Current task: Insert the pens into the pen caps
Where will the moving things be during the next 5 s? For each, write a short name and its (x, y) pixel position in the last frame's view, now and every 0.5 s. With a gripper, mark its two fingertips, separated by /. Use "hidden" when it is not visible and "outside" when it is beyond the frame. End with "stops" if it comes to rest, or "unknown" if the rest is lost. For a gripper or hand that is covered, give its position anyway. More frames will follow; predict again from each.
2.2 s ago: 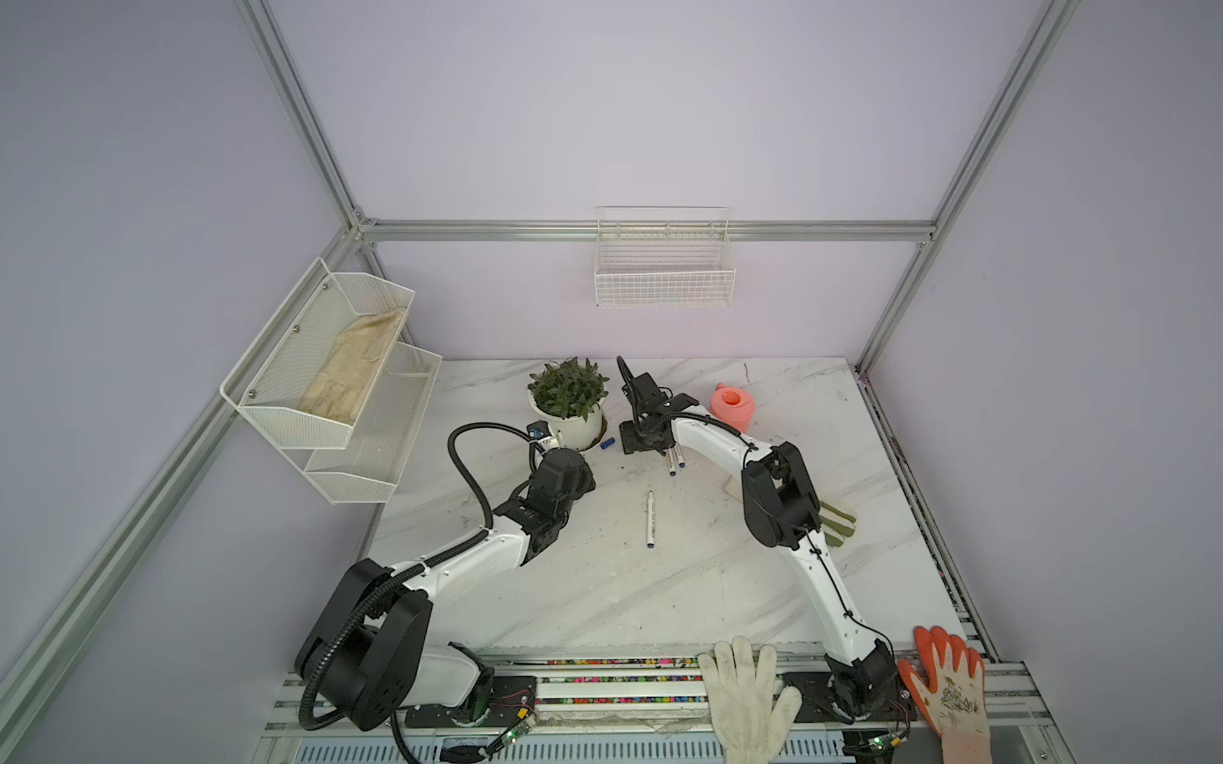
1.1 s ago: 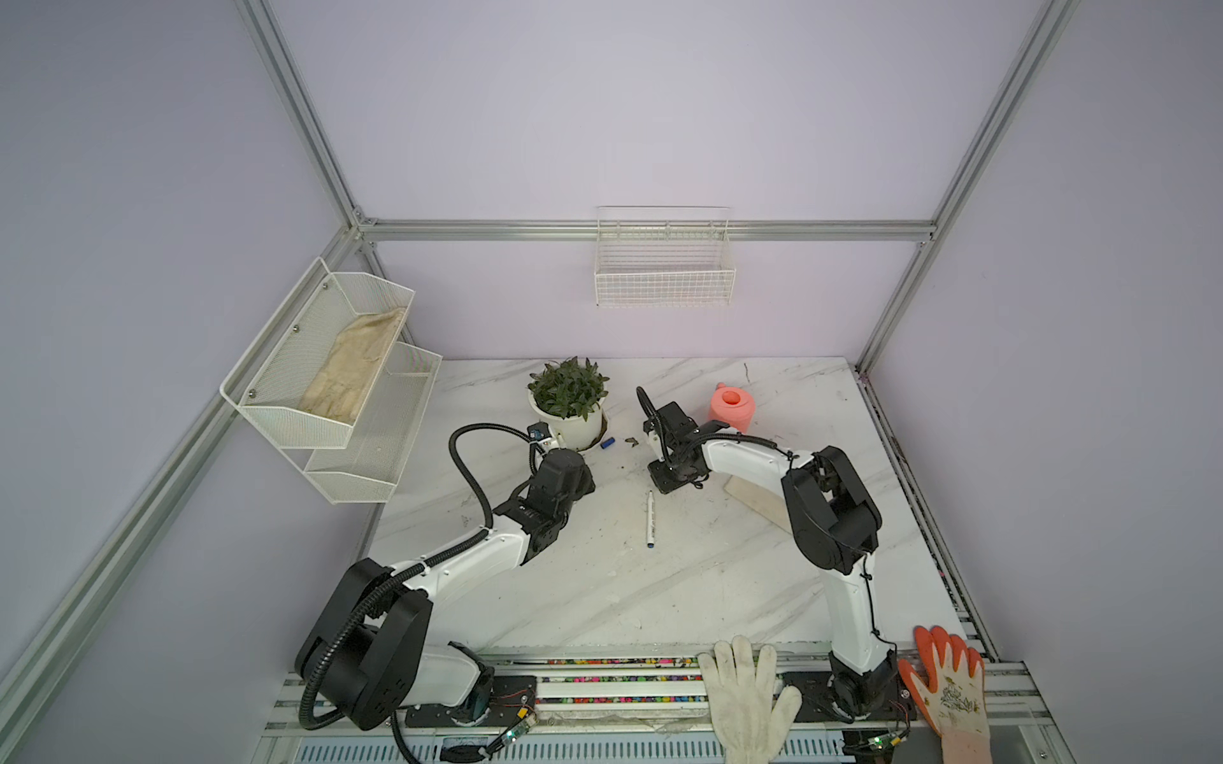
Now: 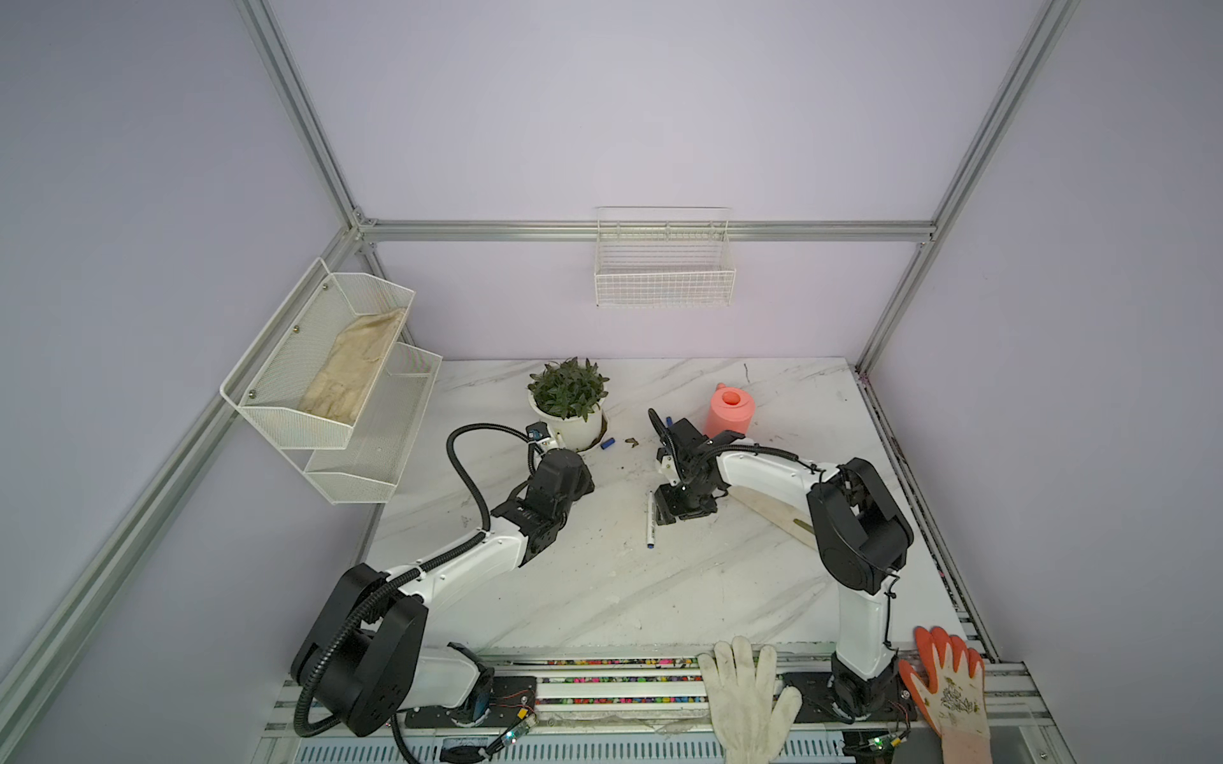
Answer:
white marker pen with black tip: (560, 449) (556, 447) (556, 447) (556, 447) (564, 449) (577, 452) (606, 457) (629, 451) (630, 451) stops
robot's left gripper: (569, 462)/(573, 461) (567, 460)/(571, 458) (566, 461)/(570, 459) (565, 460)/(569, 459) (567, 462)/(570, 460) (582, 467)/(586, 466) (609, 466)/(613, 466) (633, 459)/(636, 460) (634, 458)/(637, 459) (635, 455)/(639, 456) (641, 448)/(645, 450)
robot's right gripper: (659, 520)/(681, 516) (660, 508)/(683, 504) (651, 495)/(673, 492) (662, 489)/(682, 486) (665, 488)/(683, 485) (665, 483)/(671, 483) (648, 441)/(653, 441) (625, 414)/(629, 413) (627, 416)/(631, 415) (628, 419)/(631, 418) (643, 418)/(645, 417)

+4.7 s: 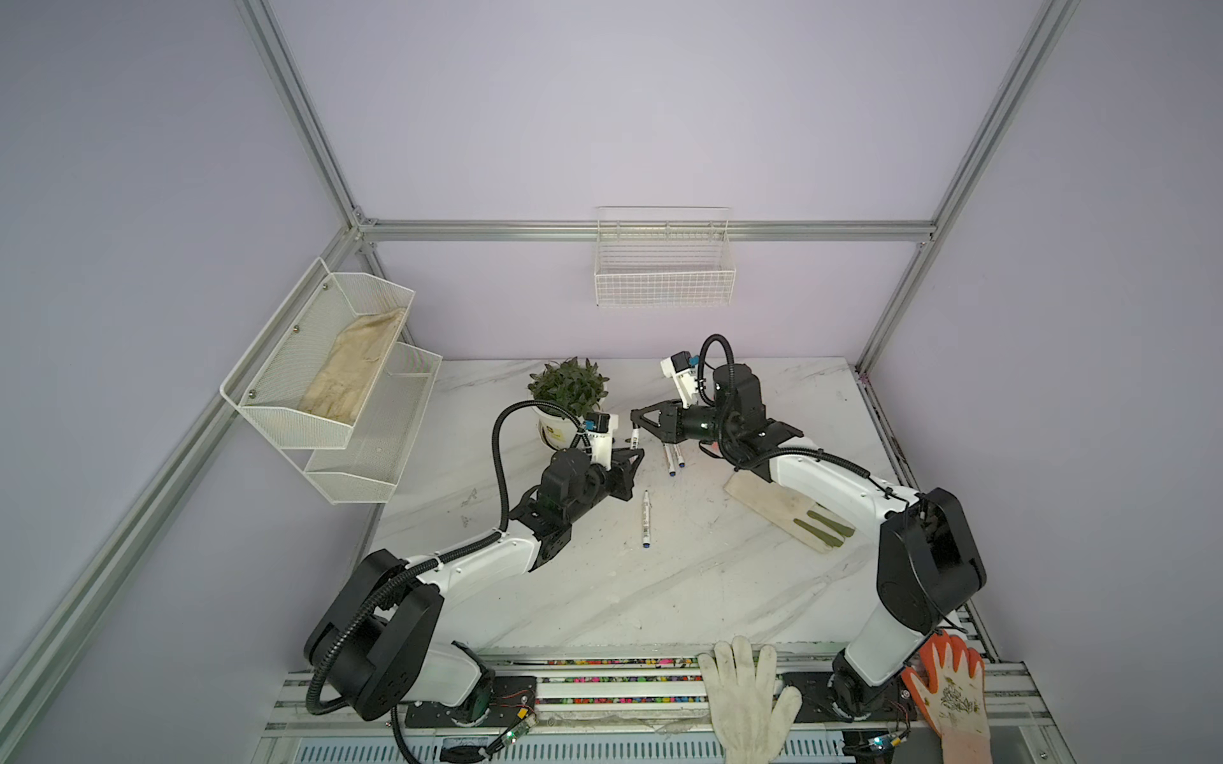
black pen cap: (636, 420) (648, 422) (654, 419) stops
robot's left gripper: (637, 450)/(640, 451) (644, 450)/(647, 452) (648, 448)/(651, 450) (656, 438)/(660, 440) (657, 431)/(660, 433) (661, 444)/(664, 447) stops
robot's right gripper: (634, 415)/(637, 415) (646, 421)/(648, 420) (650, 421)/(652, 420) (653, 419)/(660, 416) (663, 406)/(677, 400) (655, 388)/(663, 384) (648, 411)/(650, 410) (645, 426)/(646, 425) (649, 401)/(655, 399) (653, 401)/(664, 396) (650, 410)/(656, 408)

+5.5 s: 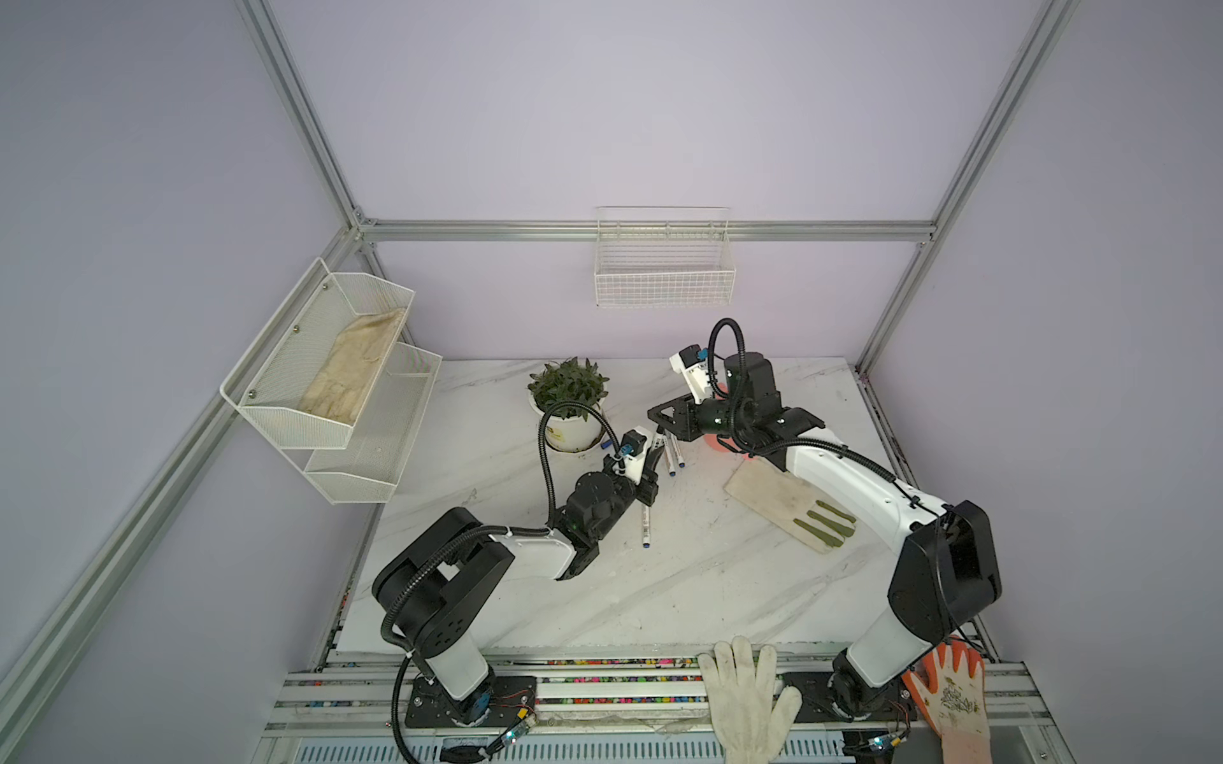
white marker pen with black tip: (655, 445) (657, 437) (655, 437) (654, 436) (653, 437) (649, 431) (643, 449) (640, 456) (628, 448) (644, 446) (659, 451)
black pen cap: (663, 422) (665, 413) (663, 413) (660, 411) (659, 414) (653, 407) (645, 424) (640, 432) (626, 425) (642, 422) (655, 426)
robot's left gripper: (658, 444)/(662, 446) (662, 433)/(665, 434) (661, 430)/(664, 432) (657, 424)/(660, 426) (657, 436)/(660, 437) (656, 427)/(659, 428) (644, 454)/(647, 455) (633, 446)/(636, 446) (638, 442)/(642, 442) (652, 441)/(655, 441) (649, 446)/(659, 445)
robot's right gripper: (648, 416)/(652, 414) (652, 404)/(655, 403) (649, 412)/(653, 410) (650, 410)/(654, 408) (648, 426)/(653, 424) (643, 414)/(647, 412) (638, 430)/(641, 429) (638, 435)/(648, 437) (667, 390)/(682, 396) (675, 397)/(692, 404) (681, 399)/(698, 406)

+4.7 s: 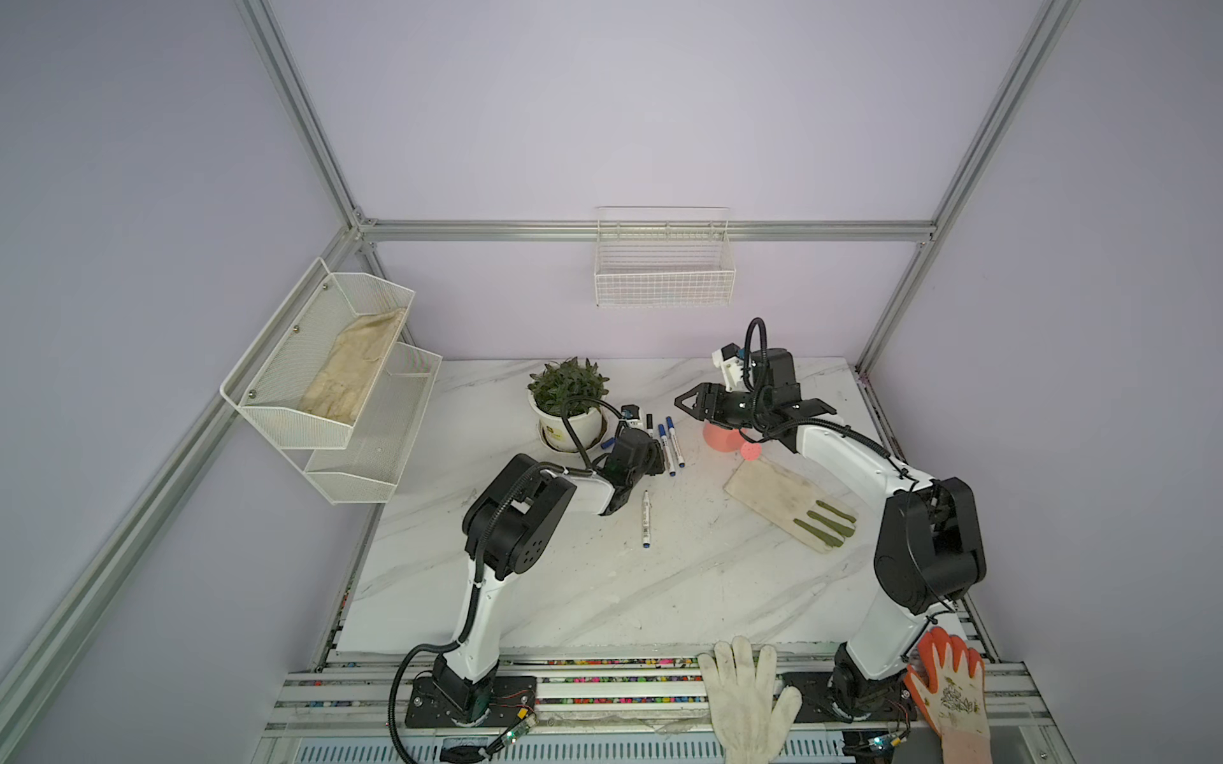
white marker pen with blue tip: (646, 520) (646, 520) (646, 520) hidden hidden (643, 453) (645, 431) (648, 436) (651, 437) (650, 437) (589, 435)
robot's left gripper: (653, 444)/(657, 444) (647, 445)/(659, 444) (637, 475)/(666, 483) (628, 523)/(650, 535) (639, 530)/(641, 531) (642, 449)/(644, 449) (645, 448)/(647, 448) (648, 451)/(651, 452) (650, 457)/(660, 459) (653, 453)/(656, 453) (584, 448)/(589, 447)
robot's right gripper: (677, 400)/(694, 407) (682, 399)/(698, 406) (683, 401)/(700, 408) (684, 402)/(700, 407) (685, 409)/(700, 415) (651, 442)/(666, 444) (646, 430)/(660, 432) (644, 422)/(647, 422) (643, 422)/(647, 423) (643, 422)/(646, 423) (620, 443)/(637, 445)

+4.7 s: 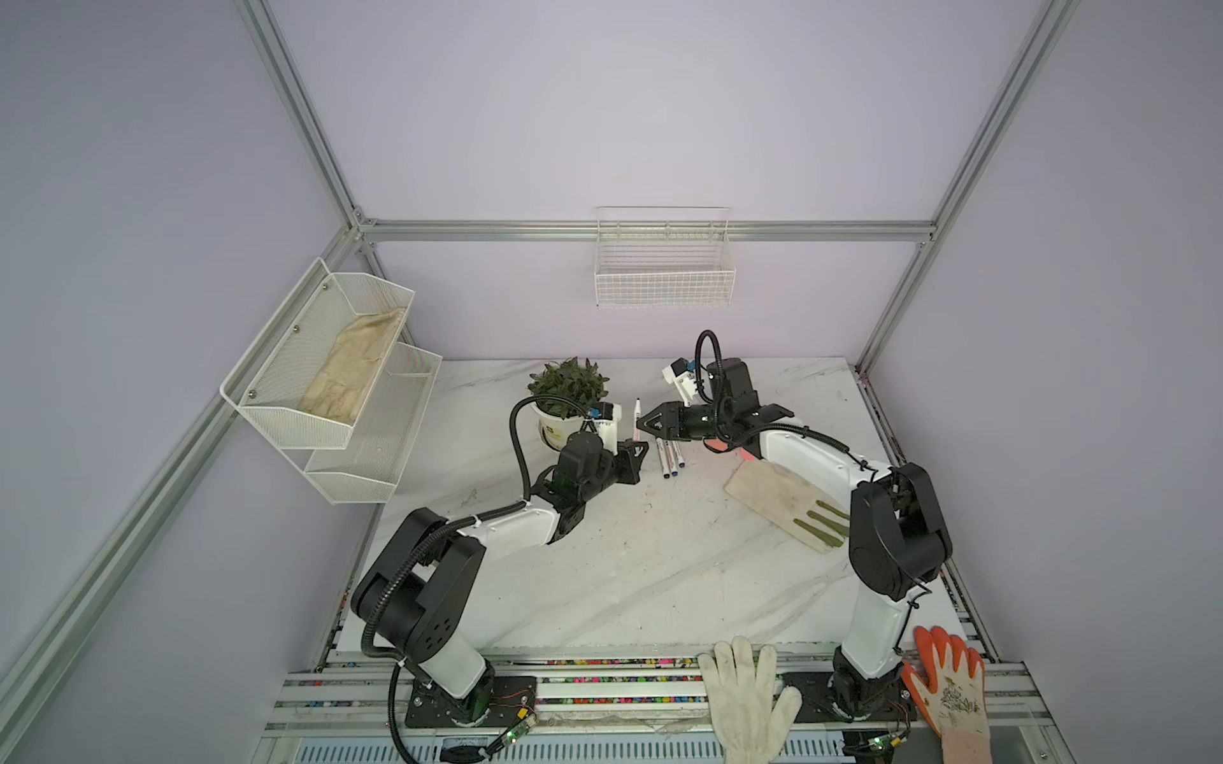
white marker pen with blue tip: (636, 426) (565, 440) (537, 447) (537, 448) (544, 454) (568, 461) (590, 461) stops
robot's left gripper: (642, 446)/(646, 446) (566, 457)/(570, 456) (550, 466)/(555, 465) (549, 470)/(553, 468) (555, 476)/(560, 475) (578, 490)/(582, 490) (598, 481)/(602, 481) stops
robot's right gripper: (637, 424)/(648, 425) (615, 454)/(635, 454) (601, 453)/(624, 445) (601, 446)/(620, 439) (603, 452)/(615, 447) (633, 464)/(646, 457) (670, 514)/(683, 508) (664, 518)/(689, 510) (662, 516)/(686, 512) (656, 507)/(678, 504) (672, 510)/(691, 506)

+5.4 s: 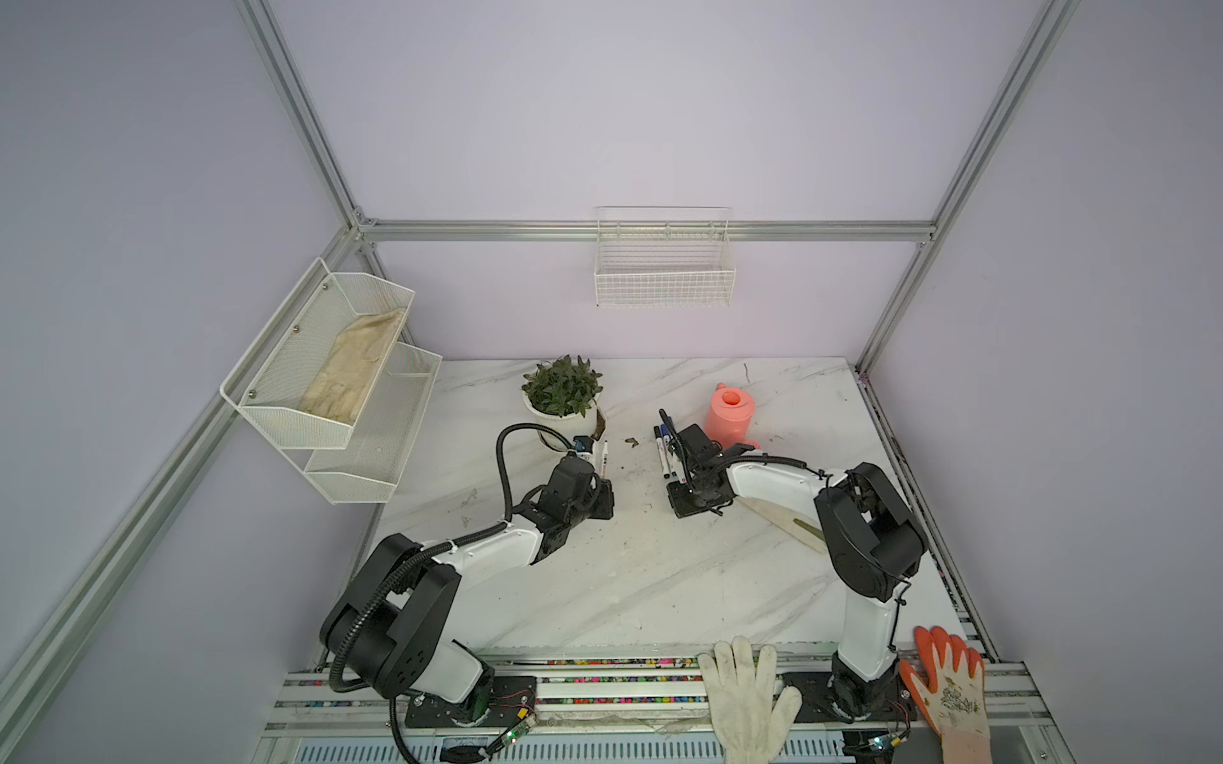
white marker pen with blue tip: (604, 464) (631, 470) (648, 472) (646, 468) (651, 460) (657, 453) (662, 448) (661, 445) (656, 434) (651, 420) (648, 411)
blue pen cap: hidden hidden (655, 435) (655, 435) (659, 429) (665, 421) (669, 415) (669, 413) (663, 404) (654, 390) (648, 382)
robot's left gripper: (605, 488)/(610, 488) (637, 495)/(640, 496) (646, 492)/(650, 494) (646, 488)/(649, 489) (649, 481)/(653, 482) (660, 460)/(664, 461) (668, 457)/(672, 458) (668, 452)/(672, 454) (664, 443)/(668, 446) (659, 410)/(663, 413) (653, 422)/(658, 424)
robot's right gripper: (678, 508)/(683, 507) (668, 456)/(673, 456) (649, 428)/(652, 428) (652, 429)/(656, 429) (652, 428)/(655, 428) (662, 412)/(664, 412) (667, 415)/(669, 414) (669, 415)/(671, 413) (669, 412)/(671, 410) (662, 422)/(675, 415) (669, 382)/(682, 373)

